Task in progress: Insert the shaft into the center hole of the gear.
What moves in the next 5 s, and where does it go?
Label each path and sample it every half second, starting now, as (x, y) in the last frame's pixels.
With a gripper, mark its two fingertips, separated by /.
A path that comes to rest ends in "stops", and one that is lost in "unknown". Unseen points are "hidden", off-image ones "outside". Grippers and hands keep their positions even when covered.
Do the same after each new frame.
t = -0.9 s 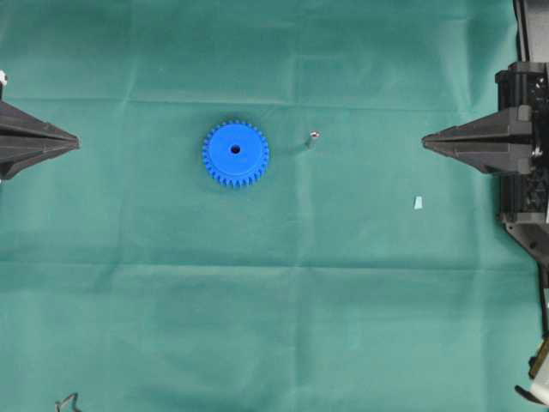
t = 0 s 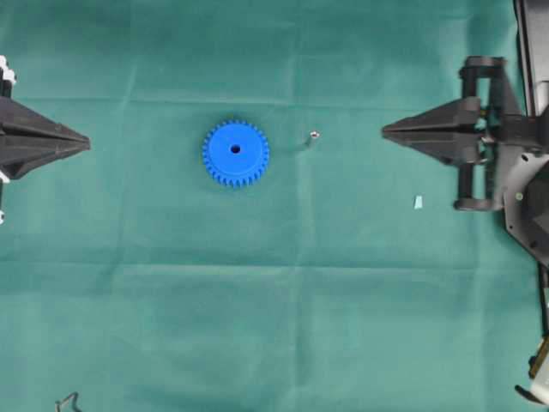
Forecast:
small metal shaft: (312, 140) (312, 140) (312, 140) (312, 140) (313, 139) (310, 133) (276, 132) (234, 134) (229, 139) (224, 143) (232, 139)
robot's right gripper: (392, 139)/(392, 130) (319, 153)/(328, 102) (304, 156)/(316, 112) (306, 144)/(312, 126) (308, 139)/(311, 131) (310, 130)/(312, 121) (304, 129)/(306, 120) (232, 135)/(234, 126) (226, 139)/(228, 130) (222, 144)/(224, 136) (225, 138)/(227, 129)

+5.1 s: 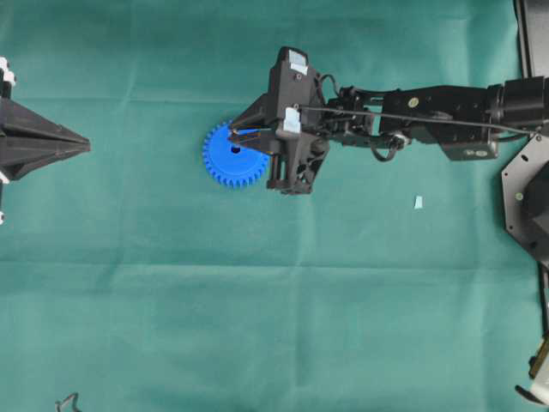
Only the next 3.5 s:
small metal shaft: (234, 137) (238, 130) (233, 138) (232, 143) (233, 144) (236, 148) stops
robot's right gripper: (230, 137)/(232, 128) (234, 130)/(236, 122) (226, 136)/(229, 127) (225, 141)/(227, 133) (224, 140)/(227, 132) (228, 150)/(230, 142) stops

